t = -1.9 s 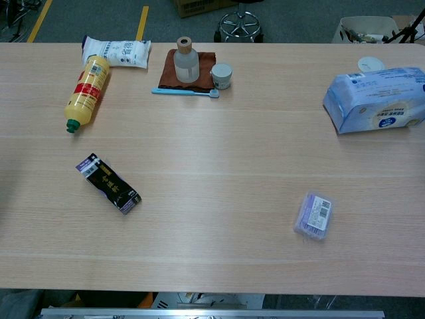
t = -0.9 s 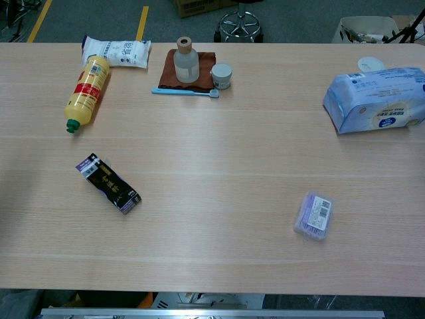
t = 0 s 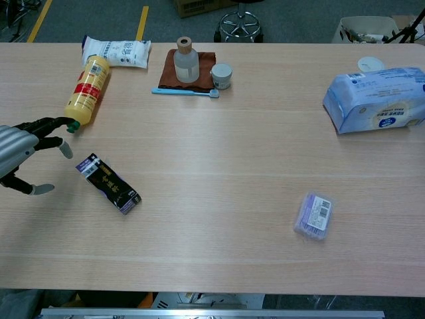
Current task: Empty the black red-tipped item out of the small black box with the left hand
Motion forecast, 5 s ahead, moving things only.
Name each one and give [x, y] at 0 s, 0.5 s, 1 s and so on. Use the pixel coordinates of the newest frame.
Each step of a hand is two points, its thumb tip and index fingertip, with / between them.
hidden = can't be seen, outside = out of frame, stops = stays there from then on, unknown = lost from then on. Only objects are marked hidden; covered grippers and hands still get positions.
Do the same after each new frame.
small black box: [110, 184] [110, 184] [110, 184] [110, 184] [109, 185] [99, 188] [72, 181] [48, 177] [39, 179] stops
left robot hand: [53, 187]/[70, 157] [76, 193]/[96, 164] [84, 196]/[112, 161] [91, 201]/[121, 169] [95, 204]/[120, 176] [89, 201]/[109, 178] [63, 192]/[80, 169] [38, 189]/[54, 165] [29, 188]/[48, 157] [48, 191]/[69, 161] [54, 192]/[72, 165]

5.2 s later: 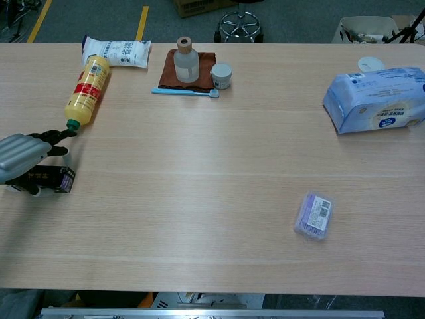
small black box: [39, 179] [39, 179] [38, 179] [42, 174] [61, 153] [60, 133] [60, 124] [59, 121] [60, 116] [42, 118] [12, 125]
left robot hand: [52, 191]/[68, 166] [51, 191]/[67, 167] [50, 193]/[64, 168] [48, 188]/[66, 163] [52, 161]/[65, 132] [50, 139]/[60, 109] [50, 131]/[59, 99] [48, 127]/[58, 95] [46, 121]/[58, 91] [30, 125]/[44, 96] [5, 134]/[20, 110]

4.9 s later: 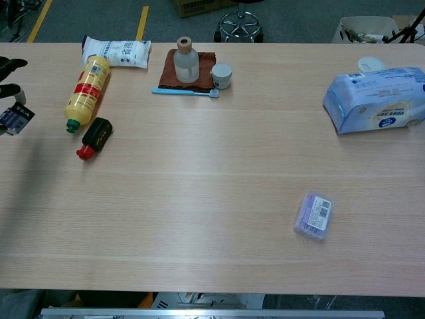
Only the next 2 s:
small black box: [15, 120] [2, 146] [4, 165] [4, 172] [4, 172]
left robot hand: [7, 129]/[23, 104] [0, 154]/[9, 133] [0, 171]/[17, 146] [1, 170]/[25, 125] [0, 136]/[7, 93]

